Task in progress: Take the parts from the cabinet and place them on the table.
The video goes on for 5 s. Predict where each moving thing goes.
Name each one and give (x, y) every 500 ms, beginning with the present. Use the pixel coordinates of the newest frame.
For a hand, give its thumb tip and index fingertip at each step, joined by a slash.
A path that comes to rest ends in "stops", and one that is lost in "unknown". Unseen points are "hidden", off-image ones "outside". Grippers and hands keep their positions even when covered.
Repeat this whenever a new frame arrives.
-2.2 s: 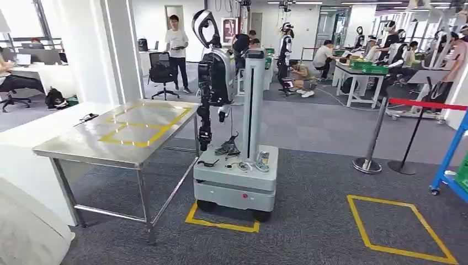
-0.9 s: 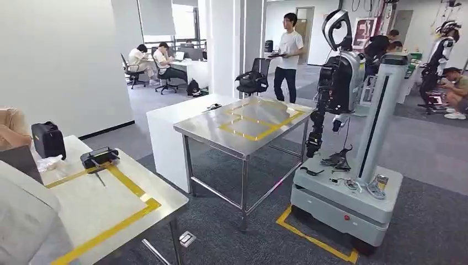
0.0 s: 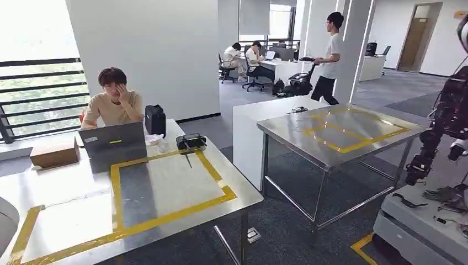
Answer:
white curved plastic shell: (3, 228) (3, 223) (7, 217) (9, 217) (9, 217) (10, 217) (11, 214) (12, 211) (13, 209) (14, 208) (16, 206)

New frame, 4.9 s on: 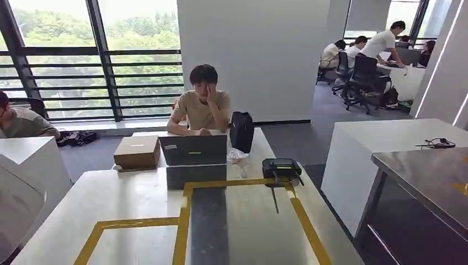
white curved plastic shell: (15, 206) (21, 205) (28, 203) (85, 216) (149, 236) (162, 245) (160, 259) (157, 264) (157, 264) (147, 263) (152, 252)
left robot hand: outside outside (35, 245)/(9, 239) (78, 253)/(63, 239) (136, 263)/(122, 251) (146, 264)/(131, 263) (141, 264)/(131, 261) (127, 256)/(121, 251) (122, 245)/(116, 240) (118, 238)/(112, 233) (107, 241)/(100, 235)

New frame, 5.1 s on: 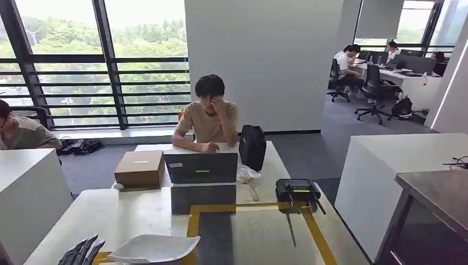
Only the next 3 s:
white curved plastic shell: (154, 249) (148, 236) (160, 214) (162, 204) (169, 189) (171, 177) (179, 167)
left robot hand: (105, 242)/(97, 236) (102, 250)/(95, 245) (108, 241)/(101, 236) (112, 238)/(105, 231) (113, 235)/(106, 230) (116, 236)/(109, 230) (108, 246)/(101, 240)

